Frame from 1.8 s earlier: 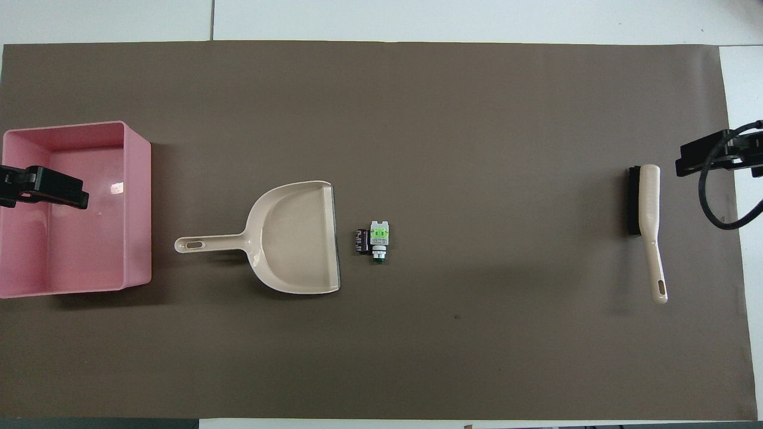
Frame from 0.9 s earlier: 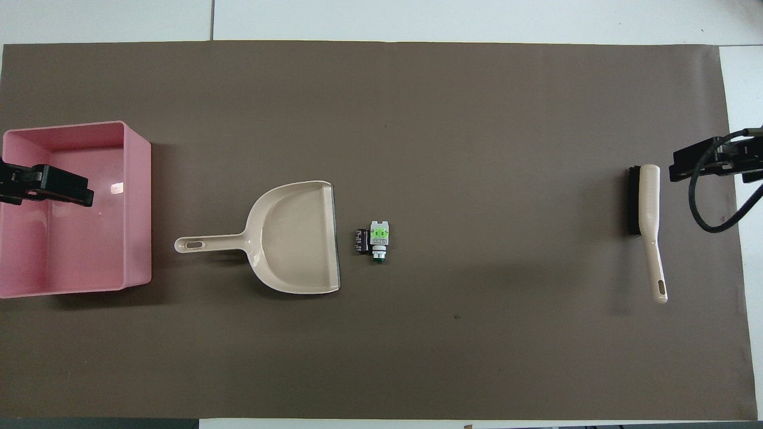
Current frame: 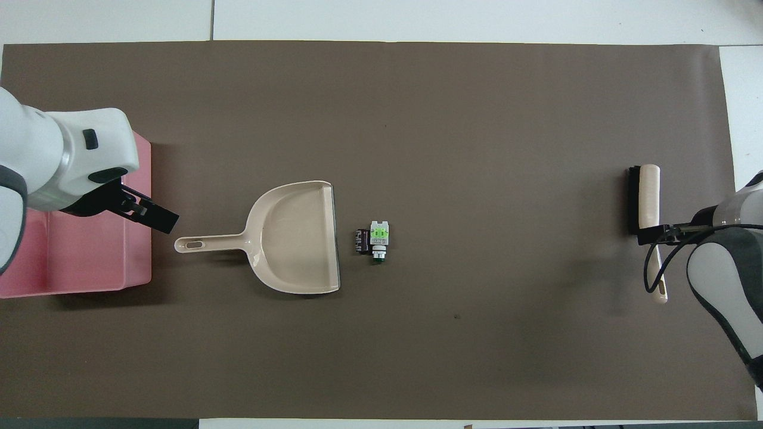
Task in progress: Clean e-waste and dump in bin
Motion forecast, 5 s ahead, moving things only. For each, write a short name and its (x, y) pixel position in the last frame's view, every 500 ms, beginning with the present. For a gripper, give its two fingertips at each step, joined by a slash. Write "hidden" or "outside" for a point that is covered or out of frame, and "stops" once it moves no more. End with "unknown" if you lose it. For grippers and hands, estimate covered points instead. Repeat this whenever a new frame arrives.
beige dustpan: (279, 238) (279, 238) (279, 238) (279, 238) (279, 238) (285, 240) (291, 245) stops
beige hand brush with black bristles: (649, 226) (649, 226) (648, 227) (645, 228) (626, 225) (558, 234) (487, 253) (418, 263) (365, 269) (334, 272) (326, 274)
black capacitor: (362, 241) (362, 241) (362, 241) (362, 241) (362, 241) (362, 241) (362, 241) hidden (324, 247) hidden hidden
grey and green push-button switch: (379, 241) (379, 241) (379, 241) (379, 241) (379, 241) (379, 241) (379, 241) hidden (337, 249) hidden hidden
robot's left gripper: (167, 220)/(114, 195) (201, 239)/(169, 202) (222, 253)/(206, 210) (228, 257)/(221, 214) (229, 255)/(223, 220) (227, 251)/(226, 236) (236, 250)/(236, 235) (239, 257)/(239, 242) stops
robot's right gripper: (691, 236)/(644, 238) (679, 252)/(634, 253) (671, 256)/(635, 256) (656, 258)/(644, 258) (649, 258)/(636, 259) (583, 260)/(570, 263) (507, 288)/(494, 292) (442, 290)/(430, 294) (398, 296)/(386, 299) (332, 309)/(320, 311) (333, 308)/(321, 310)

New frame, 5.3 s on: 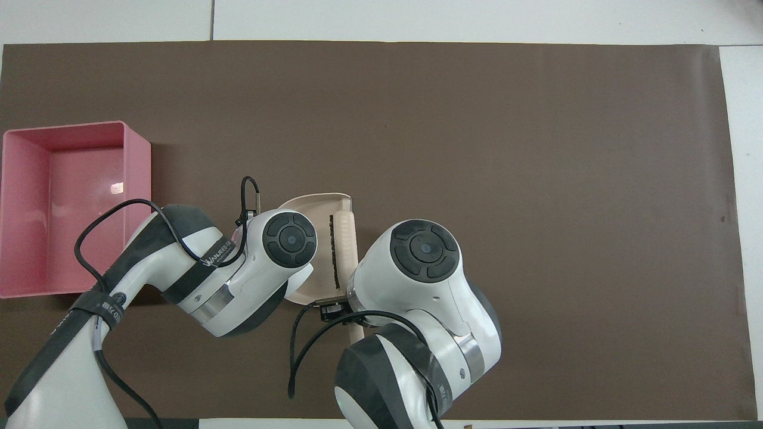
beige dustpan: (292, 250) (289, 242) (245, 200) (144, 174) (42, 169) (5, 165) (3, 164) (2, 167) hidden hidden (47, 160)
beige hand brush with black bristles: (346, 276) (453, 248) (579, 223) (641, 222) (646, 229) (639, 233) stops
black capacitor: hidden hidden (225, 205) (138, 188) hidden hidden hidden (98, 168) (79, 166) (69, 163) hidden
grey and green push-button switch: hidden (294, 248) (252, 209) (156, 184) (53, 180) (78, 186) (121, 185) (121, 185) (120, 189) (120, 189) hidden
robot's left gripper: (239, 255)/(239, 240) (236, 249)/(236, 234) (199, 213)/(200, 197) (87, 182)/(90, 164) outside outside outside outside outside outside outside
robot's right gripper: (360, 317)/(346, 318) (469, 291)/(454, 292) (596, 253)/(581, 255) (665, 253)/(651, 254) (659, 261)/(646, 261) (651, 263)/(639, 264) (667, 257)/(641, 258) (728, 206)/(671, 210) outside/(708, 196) outside/(696, 191) outside/(704, 187)

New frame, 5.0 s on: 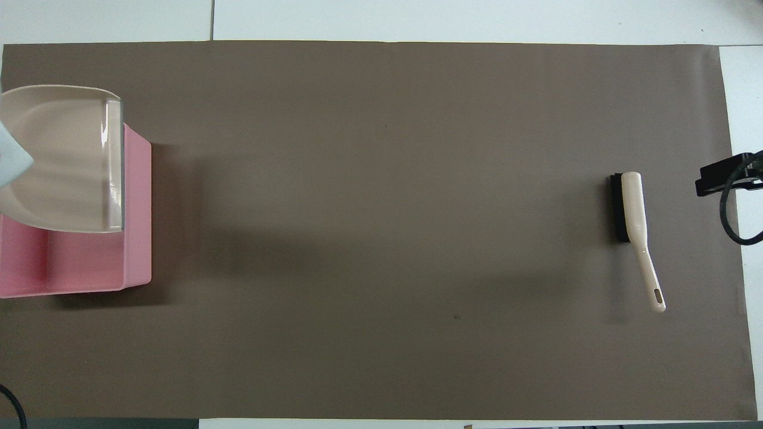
beige dustpan: (39, 158) (184, 190) (252, 201) (272, 206) stops
robot's left gripper: outside (105, 188)/(108, 170) (189, 199)/(192, 183) (217, 205)/(218, 191) (221, 206)/(222, 192) (208, 212)/(212, 172) (176, 192)/(169, 145) (128, 200)/(111, 155) (110, 223)/(88, 185) (113, 240)/(76, 211) (129, 216)/(76, 217)
robot's right gripper: outside/(704, 187) (761, 189)/(691, 186) (752, 185)/(680, 186) stops

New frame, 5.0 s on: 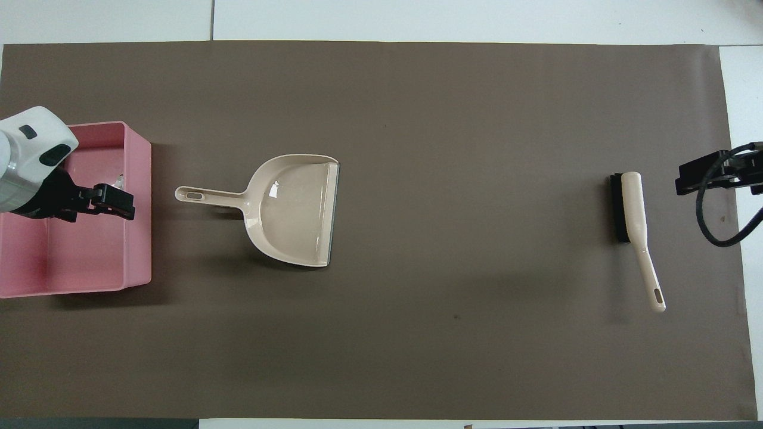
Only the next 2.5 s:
robot's left gripper: (127, 212)/(72, 214) (79, 168)/(16, 181) (53, 164)/outside (55, 185)/outside (47, 188)/outside (47, 191)/outside

